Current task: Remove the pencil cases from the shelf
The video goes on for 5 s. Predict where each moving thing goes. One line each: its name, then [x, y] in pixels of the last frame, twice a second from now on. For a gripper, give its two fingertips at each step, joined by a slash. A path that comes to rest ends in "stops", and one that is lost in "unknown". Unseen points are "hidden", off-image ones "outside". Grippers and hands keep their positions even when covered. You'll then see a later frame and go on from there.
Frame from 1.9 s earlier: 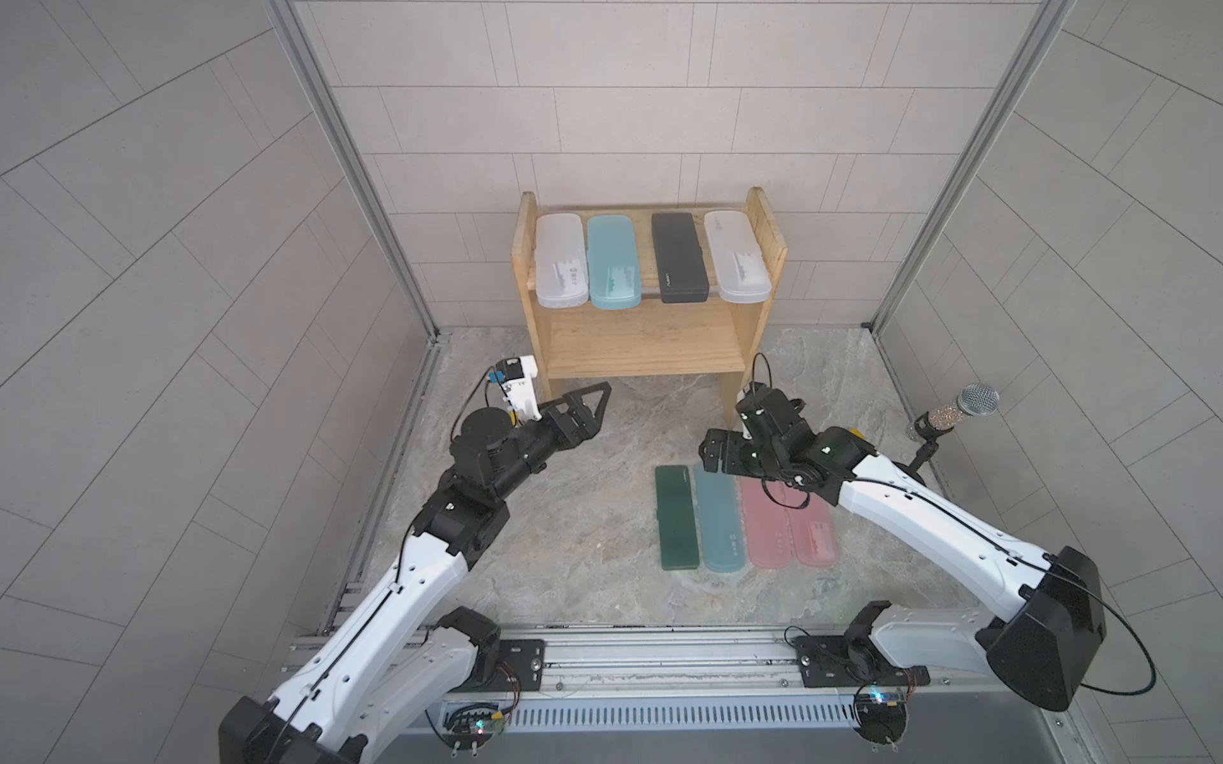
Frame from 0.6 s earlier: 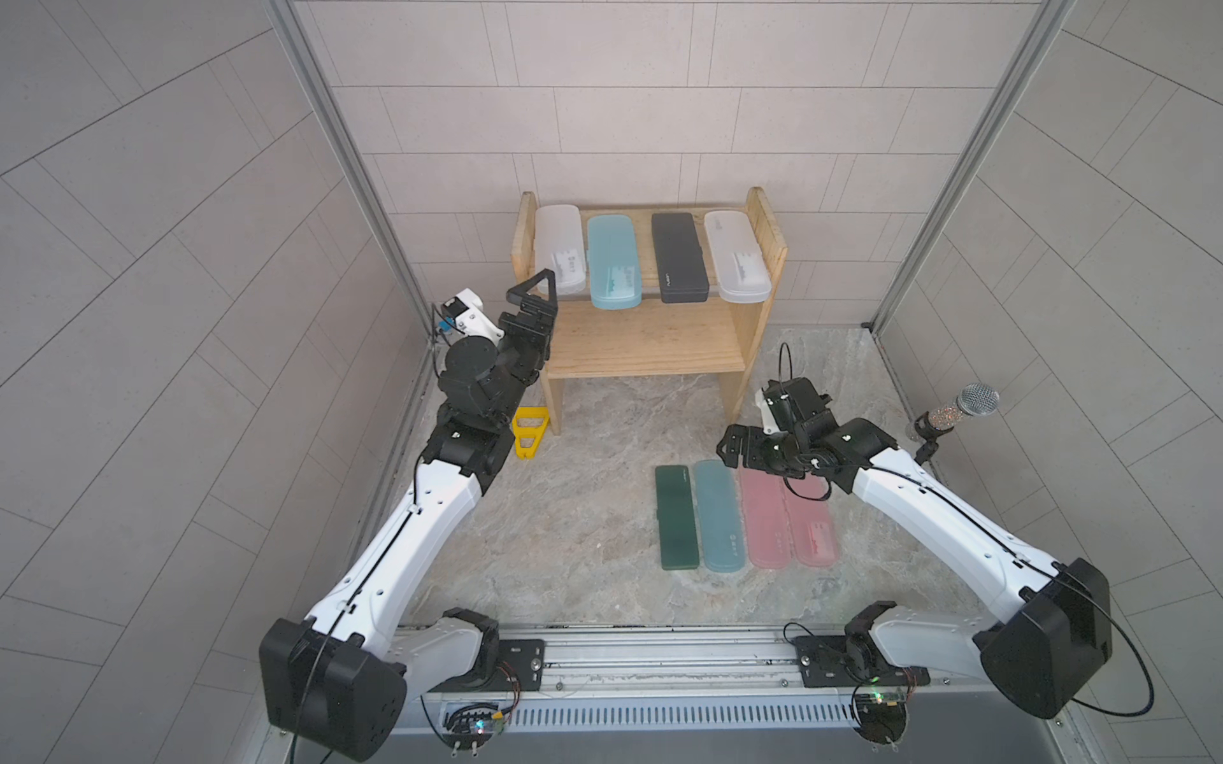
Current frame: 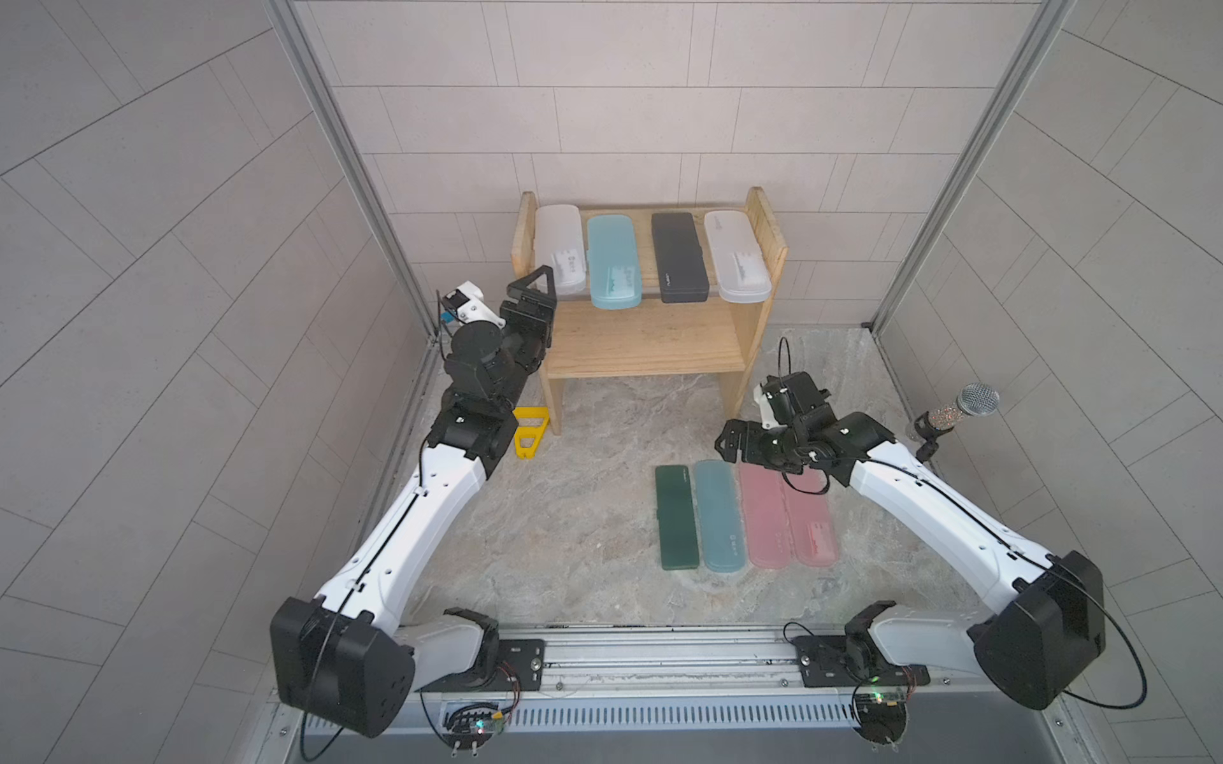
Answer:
translucent white pencil case: [560, 250] [560, 250] [560, 250] [560, 250] [562, 247] [563, 244] [547, 263] [531, 296] [525, 323] [531, 331] [535, 341]
left gripper: [552, 267]/[554, 302] [550, 271]/[554, 302] [546, 273]/[548, 295] [545, 273]/[548, 298] [550, 272]/[552, 295] [553, 277]/[553, 293] [535, 314]/[537, 329] [517, 368]/[521, 381] [510, 399]/[512, 410] [514, 404]/[517, 414] [497, 399]/[526, 413]
right gripper: [715, 445]/[724, 460] [715, 445]/[724, 460] [715, 445]/[725, 460] [715, 445]/[726, 460] [715, 445]/[726, 460] [716, 440]/[727, 456] [697, 405]/[717, 430] [610, 346]/[647, 393] [511, 341]/[547, 383] [507, 337]/[538, 377] [511, 351]/[536, 382]

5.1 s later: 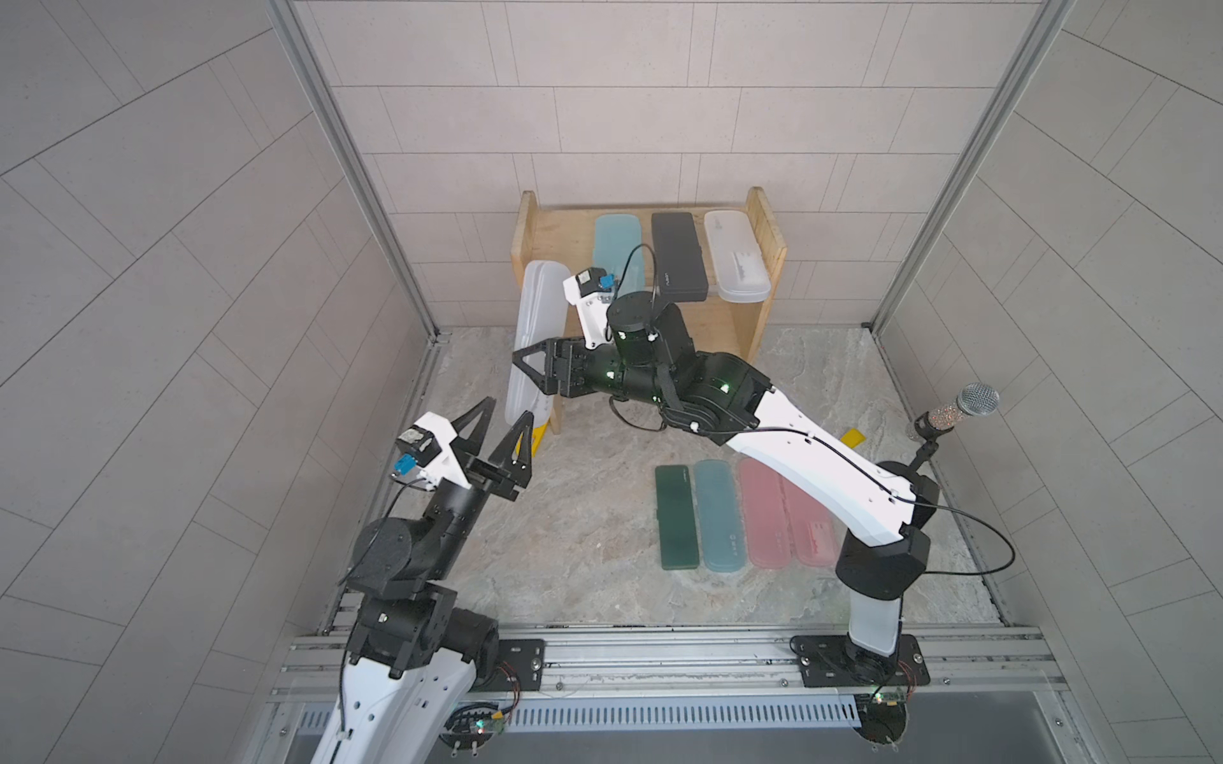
translucent white pencil case: [537, 344] [605, 444] [636, 508] stops
left gripper: [491, 397]/[529, 413] [470, 391]/[520, 393] [453, 393]/[510, 387] [453, 404]/[510, 396] [450, 410]/[508, 399] [448, 408]/[505, 392] [448, 393]/[507, 378] [464, 355]/[520, 341] [535, 300]/[552, 316] [586, 280]/[576, 316] [600, 281]/[589, 317]
right gripper: [512, 355]/[537, 384] [581, 450]/[597, 467] [612, 507]/[622, 519] [597, 498]/[607, 516] [597, 481]/[606, 506] [592, 477]/[603, 504] [587, 487]/[596, 512] [583, 488]/[588, 510] [624, 467]/[639, 488] [663, 455]/[688, 478] [675, 460]/[700, 482]

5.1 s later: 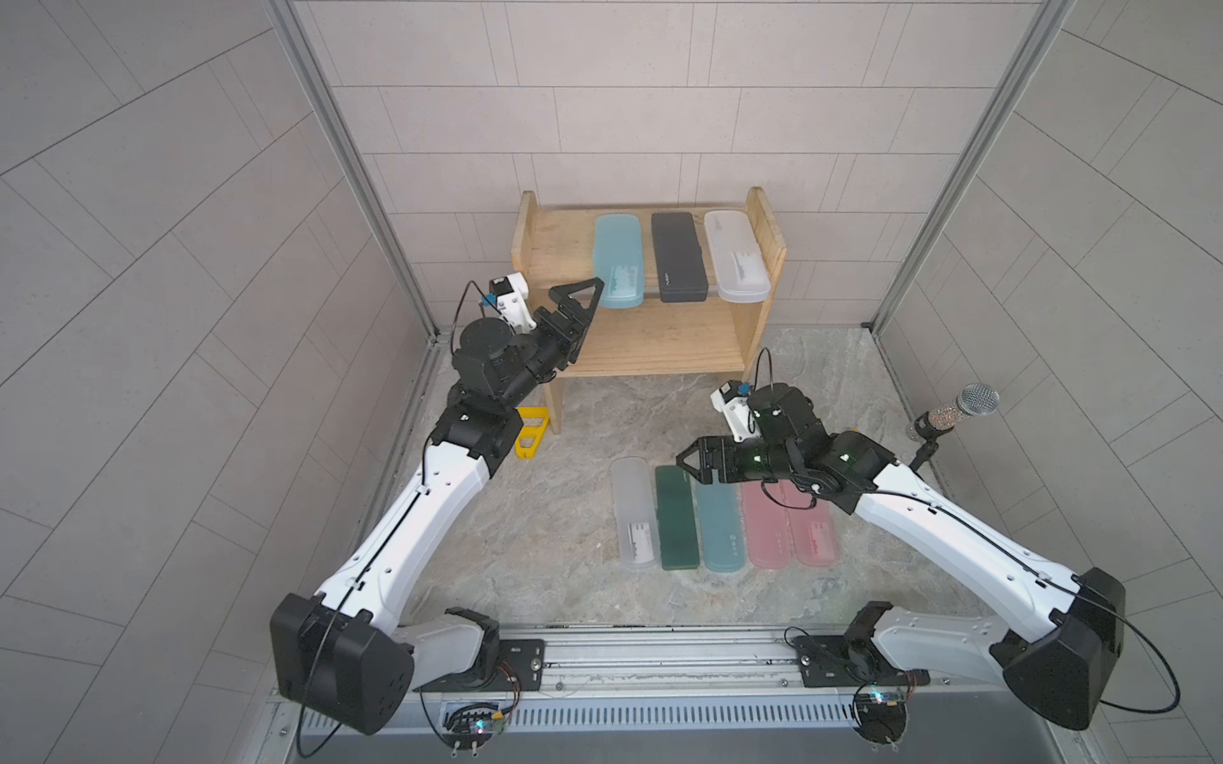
light blue pencil case: [617, 260] [617, 260] [616, 254] [600, 253] [566, 271] [567, 296] [555, 302] [563, 311] [597, 378] [607, 456] [592, 506]
left gripper: [602, 281]/[590, 317] [617, 275]/[604, 311] [611, 286]/[604, 310] [593, 304]/[590, 320] [557, 342]/[558, 356] [554, 365]/[556, 377] [543, 374]/[545, 385] [548, 381]/[550, 391] [500, 370]/[545, 378] stops
right gripper: [676, 460]/[701, 483] [684, 460]/[711, 483] [684, 454]/[712, 478] [690, 415]/[723, 450] [686, 327]/[725, 381] [577, 317]/[608, 366] [543, 308]/[575, 352] [535, 311]/[566, 353] [571, 380]/[595, 410] [582, 454]/[599, 470] [569, 500]/[581, 506]

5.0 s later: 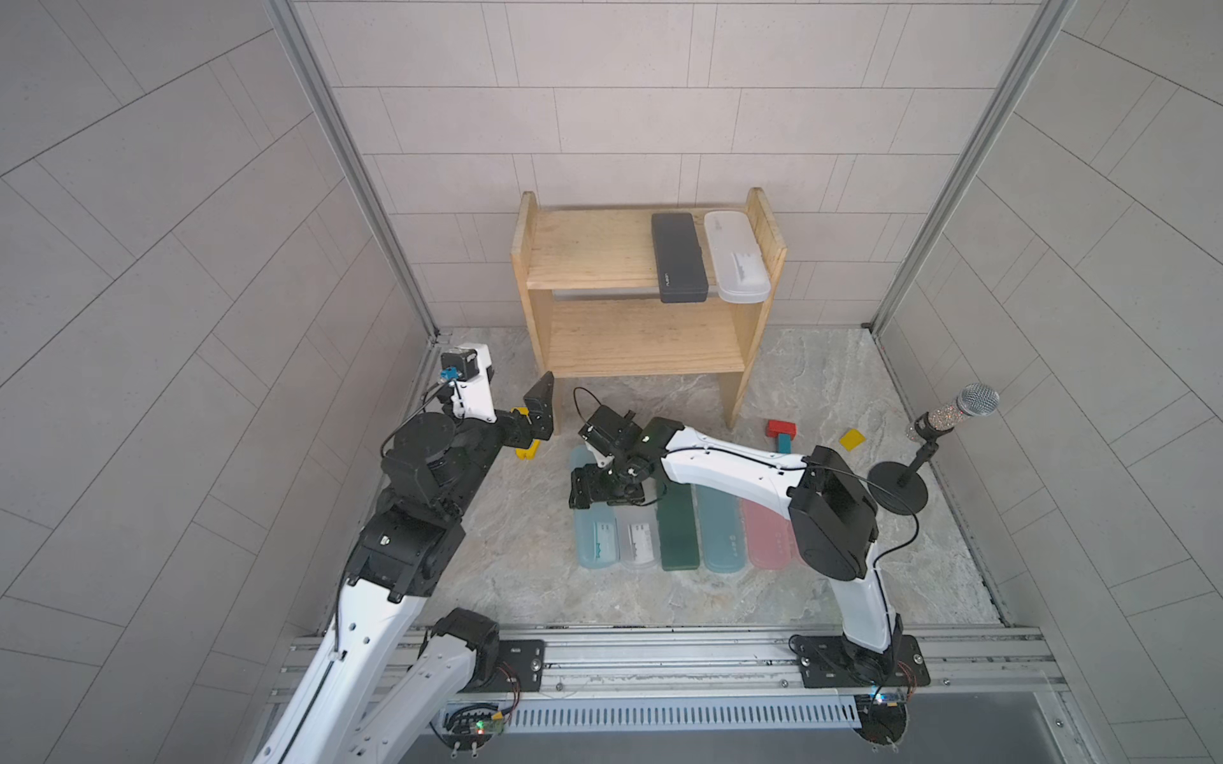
black pencil case: [678, 256] [678, 256] [678, 256] [678, 256] [678, 256] [678, 256] [678, 256] [659, 271] [638, 288] [625, 319] [609, 323]
left gripper: [491, 367]/[550, 372] [489, 372]/[550, 376] [500, 362]/[554, 357] [608, 290]/[606, 330] [664, 285]/[655, 322] [680, 278]/[672, 310] [684, 273]/[676, 304] [656, 304]/[653, 328] [626, 337]/[627, 353] [602, 374]/[606, 386] [584, 384]/[590, 396]
right gripper: [569, 500]/[581, 506] [568, 500]/[576, 512] [577, 477]/[582, 496] [674, 451]/[686, 470] [712, 447]/[725, 466] [727, 447]/[742, 466] [733, 447]/[751, 468] [742, 420]/[764, 452] [751, 392]/[779, 434] [684, 365]/[715, 413] [614, 331]/[637, 376]

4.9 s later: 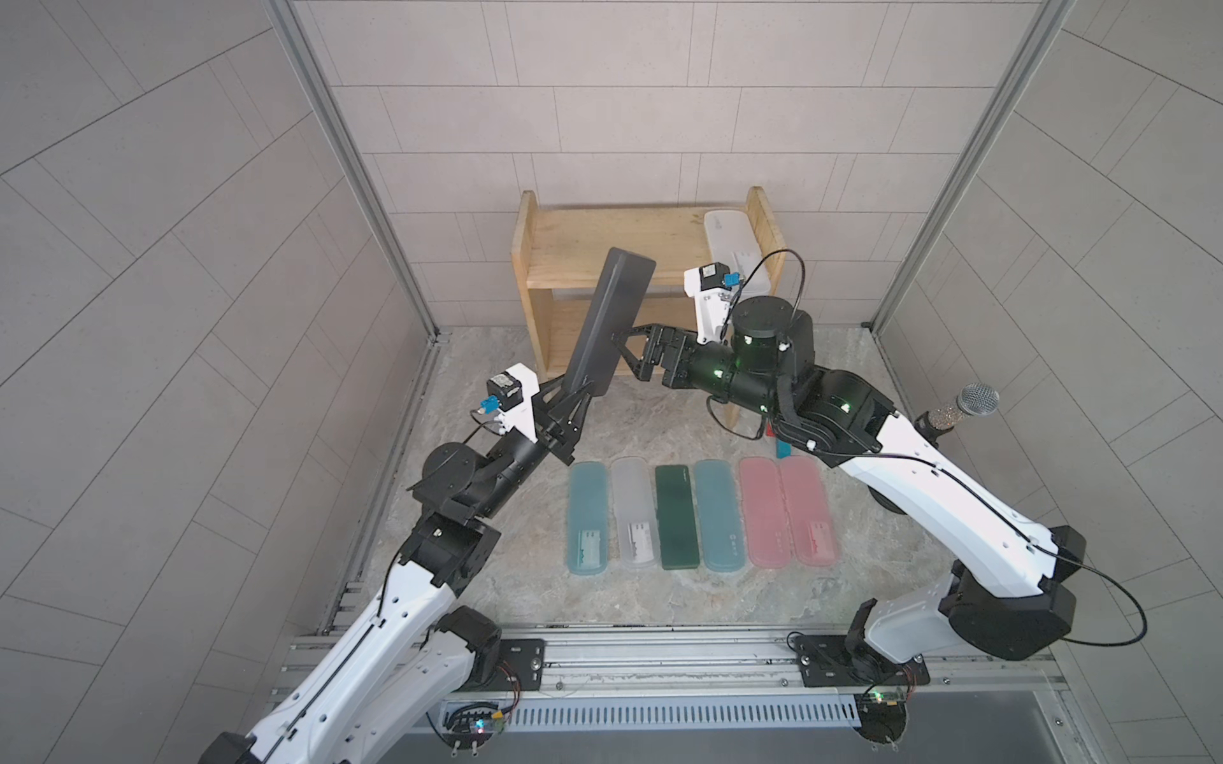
black pencil case: [610, 323] [606, 325] [608, 344] [596, 443] [543, 506] [544, 514] [542, 520] stops
left gripper: [585, 384]/[590, 395] [583, 388]/[589, 397] [550, 369]/[596, 407] [501, 315]/[558, 313] [489, 351]/[548, 346] [492, 363]/[550, 358] [495, 368]/[552, 364] [556, 344]/[579, 362] [679, 320]/[657, 360] [723, 290]/[697, 325] [739, 275]/[715, 308]
right gripper: [619, 332]/[640, 378] [583, 321]/[613, 361] [589, 338]/[610, 371] [575, 434]/[592, 449] [522, 496]/[533, 502] [523, 503]/[534, 509] [529, 489]/[535, 504] [580, 461]/[588, 485] [699, 454]/[715, 475] [756, 451]/[773, 477] [767, 454]/[785, 479]

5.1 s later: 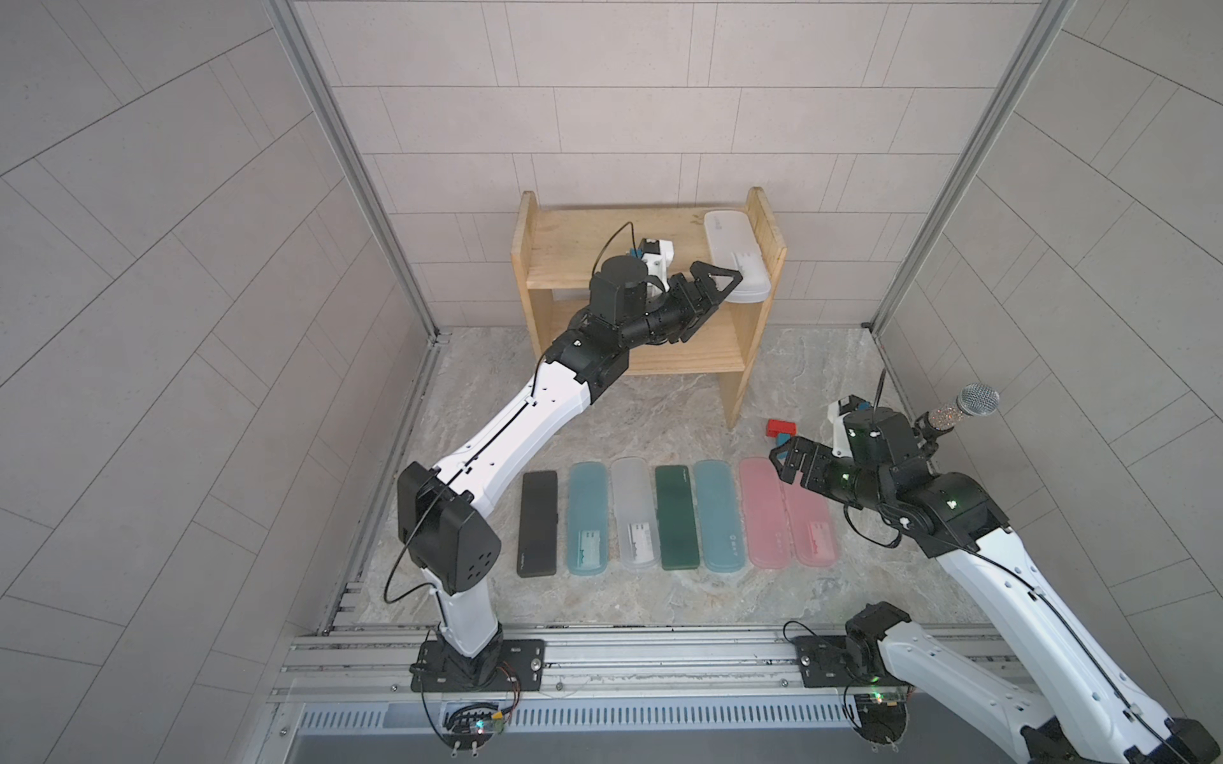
translucent white pencil case: [738, 256] [738, 256] [743, 247] [733, 251] [686, 283] [644, 306] [635, 320] [634, 329] [638, 391] [566, 469] [499, 487]
left gripper: [741, 273]/[719, 306] [740, 277]/[719, 304] [738, 274]/[724, 294] [724, 286]/[713, 301] [674, 334]/[666, 349] [634, 367]/[627, 380] [624, 380]/[620, 392] [623, 387]/[611, 416] [548, 367]/[576, 381] [498, 343]/[527, 322] [487, 340]/[518, 329]
right gripper: [768, 455]/[785, 479] [768, 453]/[785, 479] [774, 454]/[792, 482] [764, 438]/[783, 468] [713, 375]/[740, 413] [638, 336]/[667, 376] [615, 326]/[647, 366] [609, 332]/[638, 369] [614, 393]/[638, 419] [543, 465]/[564, 480] [478, 483]/[495, 491]

